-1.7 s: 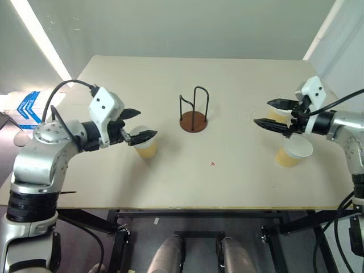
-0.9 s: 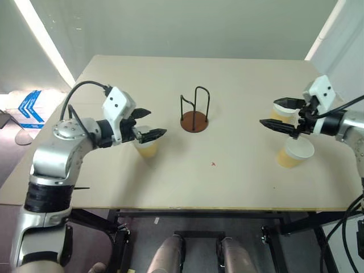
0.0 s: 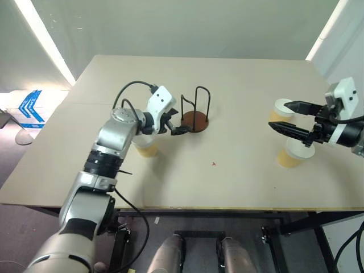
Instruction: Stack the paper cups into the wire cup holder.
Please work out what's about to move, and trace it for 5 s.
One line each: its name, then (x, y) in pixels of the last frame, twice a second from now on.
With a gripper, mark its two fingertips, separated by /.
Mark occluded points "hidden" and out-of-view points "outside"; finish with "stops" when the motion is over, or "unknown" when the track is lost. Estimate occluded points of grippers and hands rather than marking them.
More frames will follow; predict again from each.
wire cup holder with wooden base: (194, 113) (196, 113) (197, 113) (200, 116) (209, 135) (225, 149) (227, 152) stops
yellow and white paper cup: (280, 113) (282, 114) (284, 114) (285, 114) (290, 115) (290, 115) (288, 115) stops
yellow and white paper cup: (294, 152) (296, 153) (298, 154) (299, 154) (303, 156) (303, 156) (302, 155) (300, 154) stops
left gripper: (179, 112)/(192, 129) (191, 109)/(204, 125) (202, 107)/(213, 120) (207, 114)/(209, 117) (214, 134)/(214, 137) (229, 148)/(229, 151) (223, 140)/(222, 152) (210, 126)/(209, 149) (193, 106)/(198, 131) (184, 93)/(195, 115) (181, 92)/(193, 114)
right gripper: (284, 105)/(268, 123) (283, 107)/(268, 125) (284, 108)/(267, 127) (287, 110)/(271, 129) (295, 113)/(282, 138) (291, 124)/(279, 150) (290, 123)/(278, 148) (290, 118)/(277, 143) (294, 103)/(281, 126) (292, 101)/(281, 122) (284, 110)/(280, 124)

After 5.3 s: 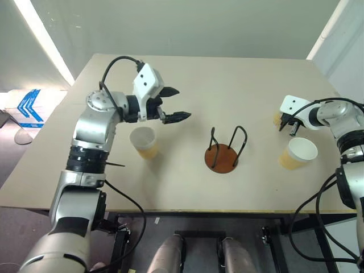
yellow and white paper cup: (286, 114) (261, 94) (235, 115) (235, 126) (226, 139) (222, 145) (222, 145) (222, 145) (222, 145) (223, 145) (227, 147)
yellow and white paper cup: (144, 143) (144, 143) (144, 143) (144, 143) (144, 143) (143, 143) (143, 143) (144, 142) (157, 125) (179, 106) (212, 107)
left gripper: (180, 92)/(192, 114) (186, 102)/(192, 127) (187, 104)/(192, 130) (185, 105)/(191, 130) (170, 113)/(173, 142) (151, 125)/(153, 154) (142, 133)/(144, 162) (148, 146)/(150, 155) (160, 133)/(162, 136) (181, 115)/(183, 119) (212, 115)/(213, 119)
right gripper: (282, 117)/(281, 120) (263, 104)/(261, 108) (241, 126)/(239, 131) (243, 131)/(241, 139) (249, 98)/(244, 119) (254, 82)/(247, 106) (255, 82)/(248, 105) (256, 82)/(248, 106) (257, 106)/(253, 130) (259, 118)/(256, 144) (272, 112)/(261, 135)

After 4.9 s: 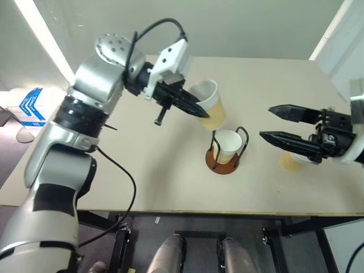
yellow and white paper cup: (208, 105) (230, 116) (233, 130) (231, 145) (230, 144) (231, 146) (229, 144) stops
yellow and white paper cup: (299, 155) (304, 157) (304, 157) (304, 157) (304, 157) (307, 159) (301, 156) (292, 130) (269, 134) (245, 137) (227, 140)
left gripper: (208, 113)/(209, 117) (229, 124)/(230, 129) (231, 136)/(231, 141) (235, 133)/(220, 153) (235, 97)/(225, 127) (185, 102)/(188, 126) (184, 103)/(189, 127) (184, 113)/(184, 139) (182, 112)/(183, 139) (180, 112)/(182, 139) (176, 114)/(180, 139)
right gripper: (268, 110)/(259, 133) (284, 120)/(269, 141) (292, 120)/(275, 140) (296, 119)/(279, 140) (317, 127)/(297, 144) (311, 146)/(303, 167) (299, 156)/(293, 168) (289, 136)/(287, 141) (271, 118)/(269, 132) (252, 99)/(251, 123) (259, 77)/(251, 107)

